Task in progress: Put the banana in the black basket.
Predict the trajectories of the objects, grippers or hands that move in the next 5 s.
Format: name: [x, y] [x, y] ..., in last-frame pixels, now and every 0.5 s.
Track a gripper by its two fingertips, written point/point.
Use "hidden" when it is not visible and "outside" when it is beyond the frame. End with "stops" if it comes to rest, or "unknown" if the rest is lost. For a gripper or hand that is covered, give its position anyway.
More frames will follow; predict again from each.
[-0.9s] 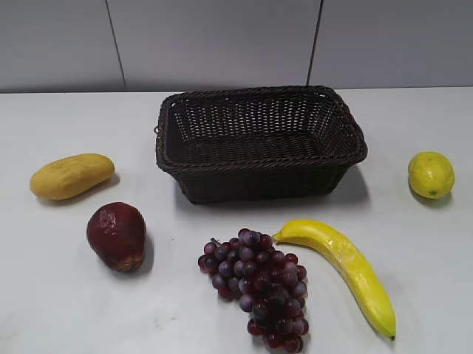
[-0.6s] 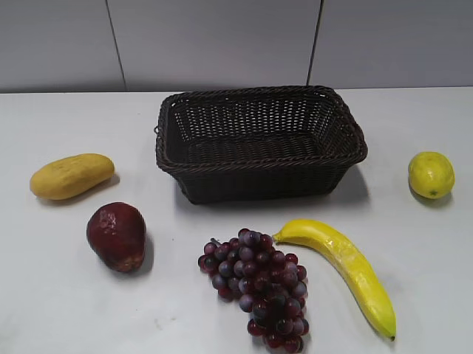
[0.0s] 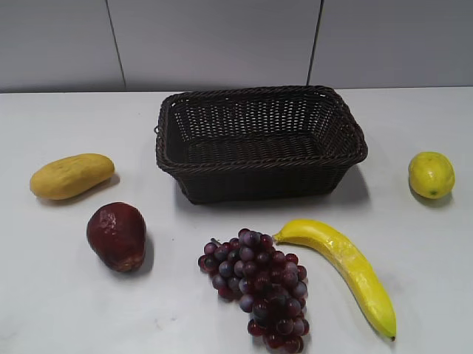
yellow banana: [347, 267] [347, 267] [347, 267] [347, 267] [347, 267] [347, 267] [347, 268] [350, 270] [356, 239] [352, 149] [335, 85]
robot's right gripper: outside outside outside [379, 260]/[415, 241] [345, 269]/[379, 252] [339, 279]/[371, 263] [337, 278]/[368, 263] [346, 285]/[365, 276] [356, 253]/[376, 245] [394, 133]/[414, 119] [321, 101]/[330, 84]

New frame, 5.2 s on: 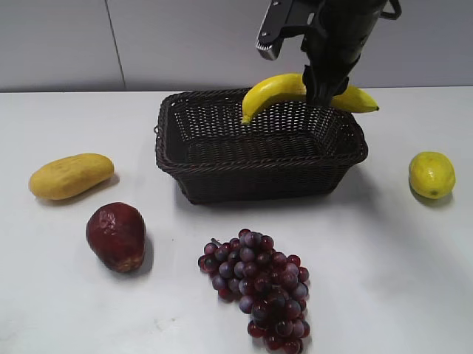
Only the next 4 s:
yellow banana: [307, 94] [287, 117] [268, 141] [263, 146] stops
robot's right gripper: [300, 110]/[305, 93] [273, 131]/[274, 114] [269, 144]/[271, 111] [299, 95]/[315, 64] [426, 51]/[471, 38] outside outside outside outside

